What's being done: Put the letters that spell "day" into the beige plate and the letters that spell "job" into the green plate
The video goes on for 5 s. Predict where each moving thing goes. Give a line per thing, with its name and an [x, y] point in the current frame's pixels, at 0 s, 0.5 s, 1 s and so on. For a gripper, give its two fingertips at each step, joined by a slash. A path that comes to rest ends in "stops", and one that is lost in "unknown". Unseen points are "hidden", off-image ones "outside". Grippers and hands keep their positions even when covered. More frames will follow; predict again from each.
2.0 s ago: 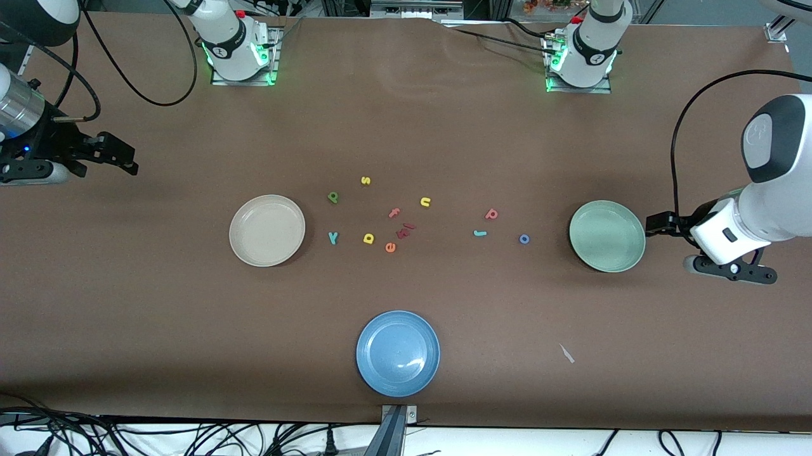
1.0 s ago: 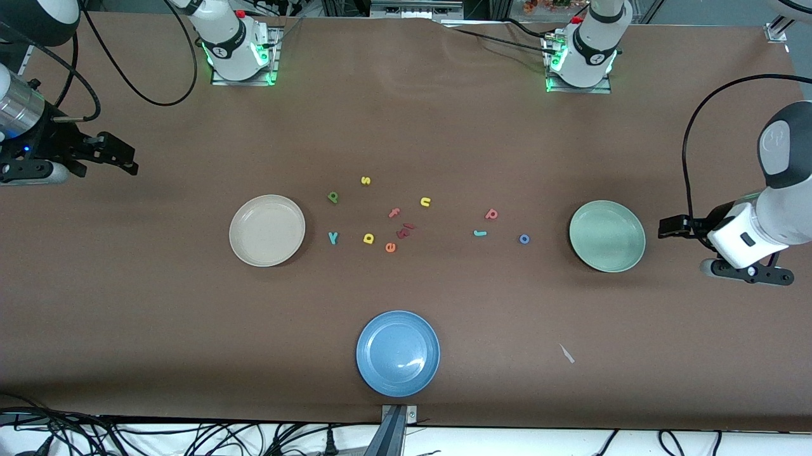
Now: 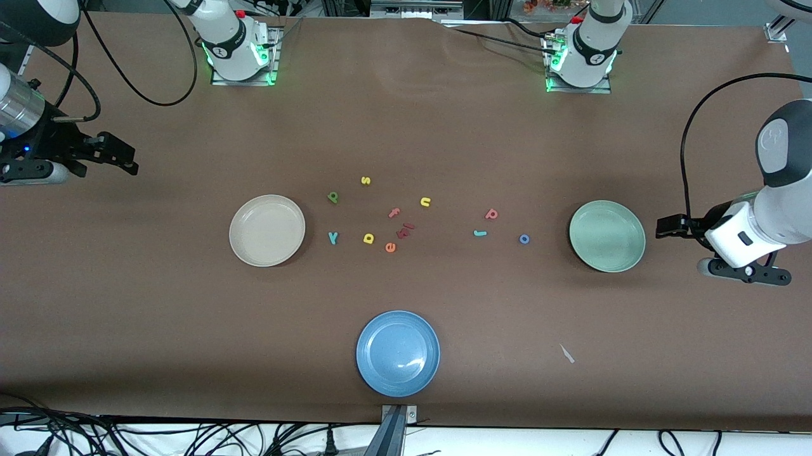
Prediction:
robot's left gripper: [659, 233]/[704, 240] [656, 234]/[701, 241] [650, 233]/[695, 241] [640, 232]/[684, 241] stops

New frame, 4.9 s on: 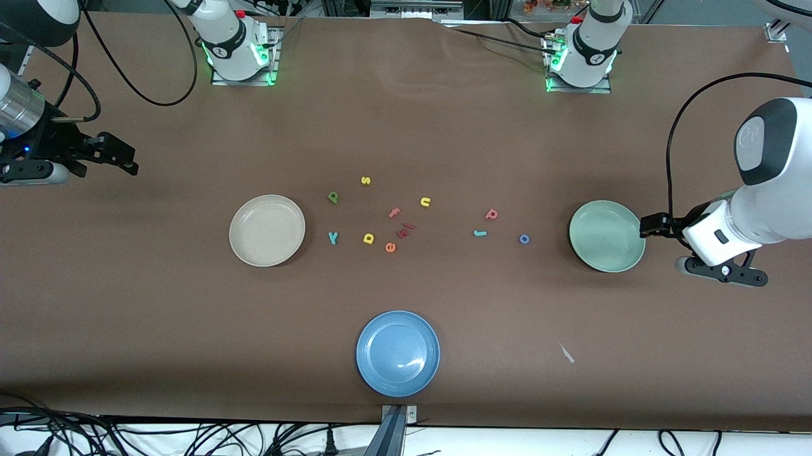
robot's left gripper: [643, 233]/[688, 242] [638, 233]/[682, 242] [614, 235]/[656, 240] [580, 233]/[620, 232] [529, 239]/[563, 232] [512, 237]/[534, 231] [512, 242]/[531, 237] [519, 241]/[527, 239] [540, 245]/[549, 243] [614, 247]/[623, 246] [615, 241]/[626, 242]
robot's right gripper: [89, 173]/[136, 171] [89, 173]/[136, 171] [89, 173]/[136, 171] [89, 173]/[136, 171] [89, 173]/[136, 171] [89, 173]/[136, 171] [89, 173]/[136, 171] [89, 173]/[136, 171] [133, 182]/[178, 177] [221, 192]/[261, 195] [275, 181]/[308, 196]

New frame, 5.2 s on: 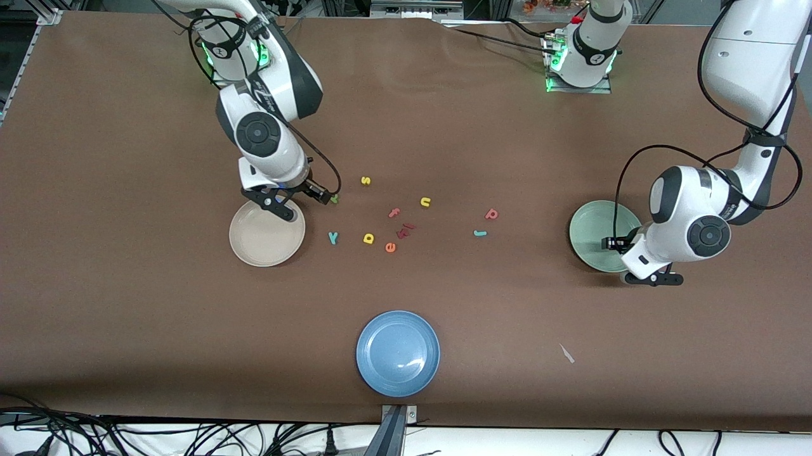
robot's left gripper: [609, 245]/[631, 245] [544, 236]/[579, 237] [488, 218]/[521, 218] [473, 212]/[504, 217] [477, 212]/[504, 219] [483, 212]/[501, 218] [488, 213]/[496, 215] [518, 225]/[527, 227] [597, 236]/[607, 238] [617, 230]/[626, 231] [596, 240]/[628, 242]
robot's right gripper: [291, 180]/[318, 196] [318, 185]/[335, 202] [320, 186]/[335, 204] [324, 188]/[337, 204] [326, 191]/[335, 201] [325, 193]/[333, 201] [288, 206]/[298, 214] [262, 212]/[272, 219] [261, 204]/[280, 216] [287, 209]/[317, 223] [307, 218]/[340, 225]

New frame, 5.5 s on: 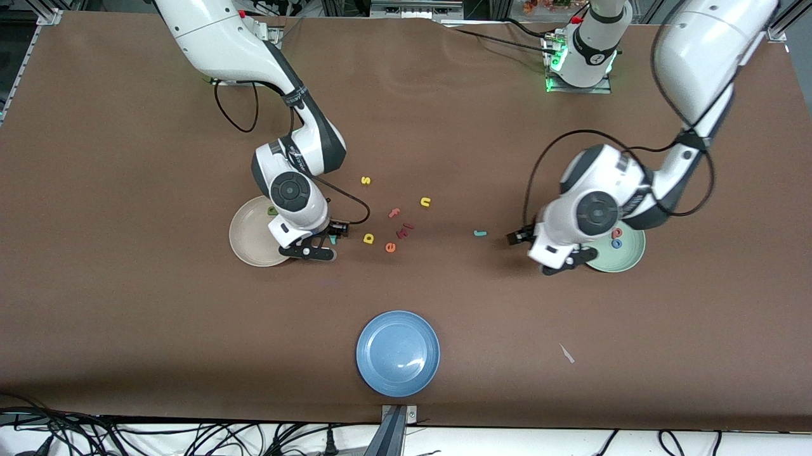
teal letter j: [480, 233] [480, 233] hidden hidden hidden hidden hidden hidden hidden [605, 239] [605, 239]
teal letter y: [332, 237] [332, 237] [332, 237] [328, 242] [306, 246] hidden hidden hidden [284, 233] stops
robot's left gripper: [513, 237]/[546, 224] [472, 254]/[495, 232] [476, 252]/[490, 231] [473, 248]/[484, 229] [476, 242]/[479, 236] [486, 244]/[488, 242] [574, 246]/[577, 245] [621, 237]/[625, 237] [609, 236]/[621, 236] [621, 264]/[661, 267] [648, 272]/[694, 277]
robot's right gripper: [310, 228]/[336, 231] [320, 229]/[340, 232] [326, 232]/[336, 233] [322, 234]/[331, 235] [286, 237]/[295, 237] [275, 227]/[285, 228] [275, 234]/[307, 238] [330, 220]/[360, 231] [353, 223]/[377, 234] [351, 228]/[373, 237] [352, 231]/[372, 238]

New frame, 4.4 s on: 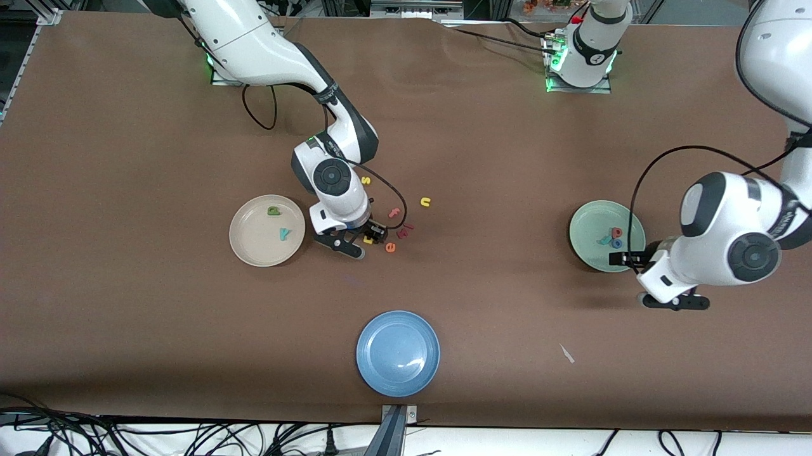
yellow letter a: [368, 238] [368, 238] hidden hidden hidden hidden hidden hidden [249, 238] stops
robot's left gripper: [615, 259]/[649, 260] [642, 269]/[686, 274] [675, 276]/[725, 280] [680, 275]/[731, 277] [673, 261]/[723, 262] [669, 243]/[718, 246] [682, 235]/[730, 236] [689, 225]/[737, 226] [689, 214]/[737, 215] [697, 199]/[747, 200] [696, 208]/[746, 209]
robot's right gripper: [352, 227]/[374, 237] [352, 230]/[372, 238] [355, 234]/[370, 239] [350, 243]/[359, 246] [290, 250]/[300, 251] [242, 237]/[252, 239] [237, 232]/[259, 236] [225, 231]/[263, 236] [211, 231]/[253, 233] [154, 203]/[200, 204] [88, 172]/[136, 170]

